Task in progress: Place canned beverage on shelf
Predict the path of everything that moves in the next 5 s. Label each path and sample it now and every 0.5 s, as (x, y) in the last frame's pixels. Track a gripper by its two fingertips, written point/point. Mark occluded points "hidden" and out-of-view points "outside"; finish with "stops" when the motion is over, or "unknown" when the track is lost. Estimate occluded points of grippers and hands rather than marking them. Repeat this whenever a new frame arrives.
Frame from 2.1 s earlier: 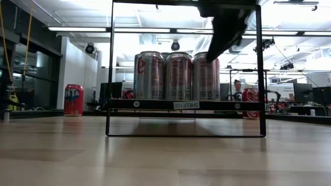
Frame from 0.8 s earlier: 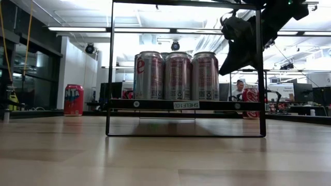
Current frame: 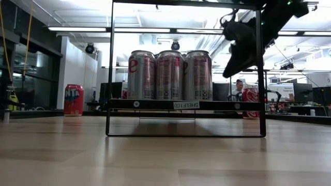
red Fanta can: (73, 100) (73, 100) (73, 100) (73, 100) (75, 100) (77, 100) (98, 76) hidden (126, 0) (124, 23) (132, 57)
robot's left gripper: outside (102, 28)/(118, 14) (68, 72)/(89, 71) (62, 81)/(84, 83) (62, 91)/(84, 93) (69, 96)/(82, 97) (93, 70)/(104, 68) outside outside (126, 22)/(127, 8) (137, 53)/(138, 46)
robot's right gripper: (222, 78)/(222, 78) (234, 48)/(234, 48) (235, 47)/(235, 47) (235, 47)/(235, 47) (237, 49)/(237, 49) (237, 50)/(237, 50) (236, 49)/(236, 49) (235, 48)/(235, 48) (235, 48)/(235, 48) (234, 52)/(234, 52) (234, 52)/(234, 52)

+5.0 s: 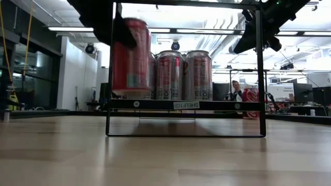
red Fanta can: (132, 57) (135, 62) (138, 63) (145, 65) stops
robot's left gripper: (137, 53)/(138, 46) (141, 60)/(141, 54) (144, 59)/(142, 55) (150, 62)/(150, 54) (154, 58)/(154, 47) (158, 16)/outside outside outside outside outside (177, 11)/(177, 11)
robot's right gripper: (234, 52)/(234, 52) (234, 52)/(234, 52) (234, 52)/(234, 52) (234, 52)/(234, 52) (234, 52)/(234, 52) (234, 52)/(234, 52) (234, 52)/(234, 52) (234, 53)/(234, 53) (228, 58)/(228, 58) (228, 61)/(228, 61) (229, 62)/(229, 62)

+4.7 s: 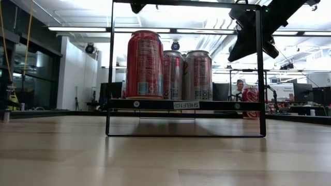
robot's left gripper: outside (168, 17)/(168, 17) (156, 22)/(156, 22) (154, 25)/(154, 25) (157, 41)/(157, 41) (163, 49)/(163, 49) (161, 51)/(160, 51) (180, 1)/(180, 1) outside outside outside
robot's right gripper: (228, 61)/(228, 61) (230, 62)/(230, 62) (231, 63)/(231, 63) (231, 63)/(231, 63) (231, 63)/(231, 63) (231, 63)/(231, 63) (231, 63)/(231, 63) (231, 63)/(231, 63) outside outside outside

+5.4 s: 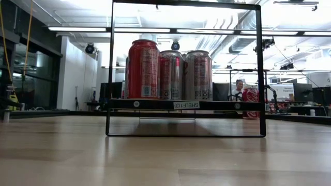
robot's right gripper: outside outside outside outside outside/(225, 0) (302, 29)/(320, 43) outside outside (330, 42)/outside outside outside

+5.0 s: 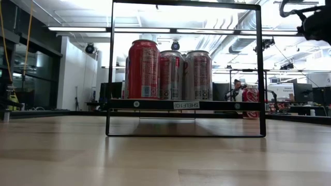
red Fanta can: hidden hidden hidden (214, 46) (210, 61) (208, 69) (208, 69) (208, 69) (208, 69) (208, 69) (199, 69)
robot's right gripper: outside outside (271, 4)/(292, 17) (208, 32)/(226, 39) (203, 51)/(223, 56) (197, 57)/(221, 64) (194, 42)/(217, 52) (243, 6)/(244, 18) (280, 44)/(280, 45) (235, 54)/(235, 54) (217, 62)/(217, 62)

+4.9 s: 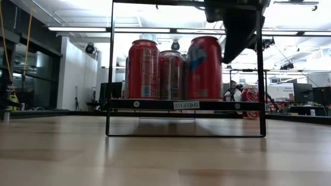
red Fanta can: (204, 69) (192, 70) (184, 71) (178, 70) (175, 70) stops
robot's right gripper: (225, 64)/(225, 64) (201, 56)/(201, 56) (203, 48)/(203, 48) (198, 59)/(198, 59) (210, 45)/(210, 45) outside outside (221, 31)/(228, 35) (233, 76)/(252, 76) (239, 94)/(258, 93) (241, 100)/(260, 99)

